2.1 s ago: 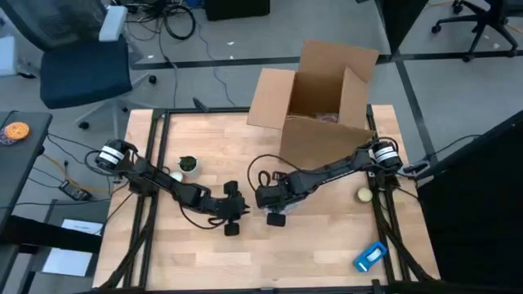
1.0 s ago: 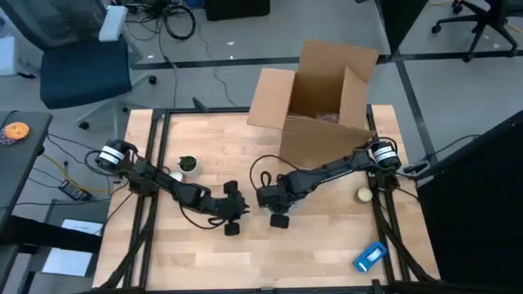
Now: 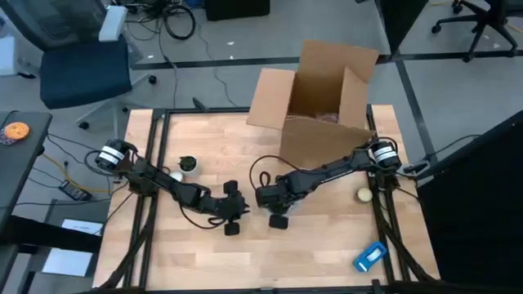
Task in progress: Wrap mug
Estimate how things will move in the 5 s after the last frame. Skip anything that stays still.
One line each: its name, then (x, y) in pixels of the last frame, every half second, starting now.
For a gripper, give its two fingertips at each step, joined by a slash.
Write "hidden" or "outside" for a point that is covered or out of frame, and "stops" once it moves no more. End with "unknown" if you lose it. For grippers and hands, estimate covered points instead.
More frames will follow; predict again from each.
bubble wrap bundle: (281, 202) (281, 201) (280, 201) (279, 200) (278, 199) (278, 201) (278, 200) (278, 203) (275, 208) (270, 207) (275, 200)
left gripper: (250, 212)/(250, 207) (251, 211)/(251, 206) (251, 211)/(251, 205) (250, 210)/(250, 204) (239, 212)/(239, 206) (244, 217)/(244, 212) (244, 214)/(244, 208) (232, 217)/(235, 212) (234, 216)/(235, 212) (231, 221)/(232, 216) (236, 219)/(237, 214)

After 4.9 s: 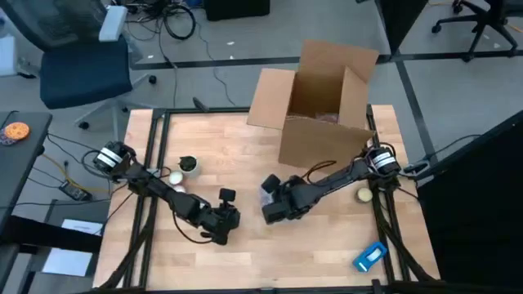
bubble wrap bundle: (275, 200) (275, 200) (279, 196) (281, 193) (286, 195) (299, 204) (305, 208) (300, 203) stops
left gripper: (235, 222)/(236, 217) (240, 208)/(241, 203) (248, 189)/(248, 183) (253, 188)/(253, 183) (257, 190)/(256, 185) (259, 196)/(259, 192) (260, 201)/(260, 196) (257, 203)/(257, 198) stops
right gripper: (282, 200)/(278, 196) (282, 199)/(278, 195) (288, 197)/(284, 193) (286, 190)/(282, 187) (289, 189)/(285, 188) (300, 196)/(295, 197) (304, 198)/(300, 201) (300, 193)/(295, 197) (298, 186)/(291, 196) (301, 188)/(291, 201) (301, 193)/(293, 203)

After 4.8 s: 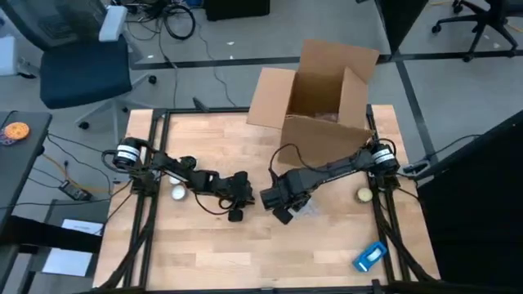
bubble wrap bundle: (300, 202) (298, 200) (296, 198) (295, 199) (294, 204) (294, 204) (293, 204) (291, 200) (289, 197) stops
right gripper: (302, 194)/(293, 205) (299, 192)/(292, 201) (296, 190)/(290, 197) (293, 191)/(288, 197) (293, 194)/(285, 202) (293, 195)/(285, 204) (294, 193)/(283, 205) (292, 192)/(297, 198) (288, 189)/(302, 195) (282, 184)/(294, 198) (282, 184)/(289, 200)

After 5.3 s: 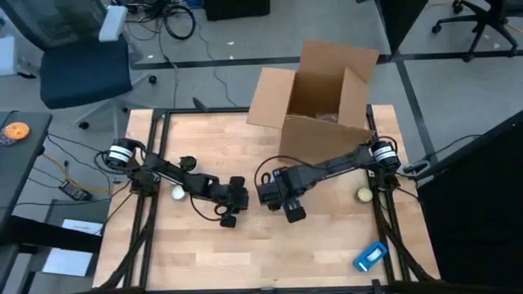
bubble wrap bundle: (286, 194) (284, 194) (280, 195) (280, 195) (279, 195) (276, 193) (274, 192) (273, 190) (272, 188) stops
left gripper: (247, 208)/(248, 203) (247, 208)/(248, 203) (247, 208)/(248, 203) (247, 208)/(248, 203) (247, 208)/(248, 203) (247, 208)/(248, 203) (247, 208)/(248, 203) (247, 208)/(248, 202) (252, 209)/(252, 202) (260, 207)/(260, 201) (269, 206)/(268, 200)
right gripper: (283, 186)/(288, 198) (282, 186)/(282, 192) (281, 182)/(277, 187) stops

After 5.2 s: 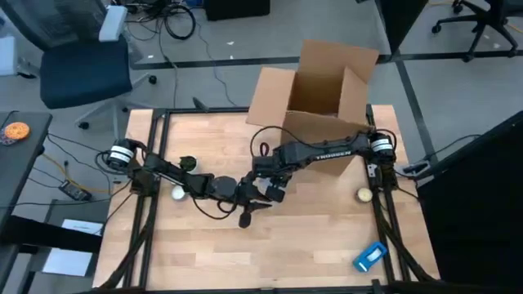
bubble wrap bundle: (271, 186) (271, 184) (272, 184) (274, 184) (274, 185) (273, 181) (272, 173) (272, 176) (272, 176) (274, 182) (276, 188)
left gripper: (272, 205)/(271, 200) (273, 205)/(273, 200) (262, 210)/(261, 205) (247, 216)/(247, 211) (243, 218)/(243, 213) (242, 221)/(243, 216) stops

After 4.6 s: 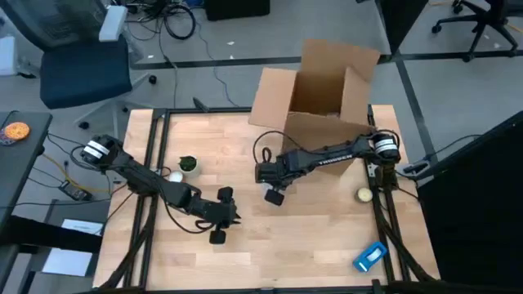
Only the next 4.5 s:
bubble wrap bundle: (275, 184) (276, 189) (274, 196) (273, 203) (272, 206) (272, 206) (271, 207) (271, 205) (276, 198) (284, 198)
left gripper: (241, 223)/(241, 218) (241, 224)/(241, 219) (236, 221)/(236, 216) (231, 219)/(232, 214) stops
right gripper: (279, 179)/(276, 185) (280, 180)/(277, 186) (279, 186)/(276, 194) (278, 193)/(276, 201) (277, 195)/(276, 204) (277, 196)/(276, 205) (277, 195)/(275, 203) (277, 194)/(275, 201) (282, 191)/(279, 198) (288, 189)/(284, 196)

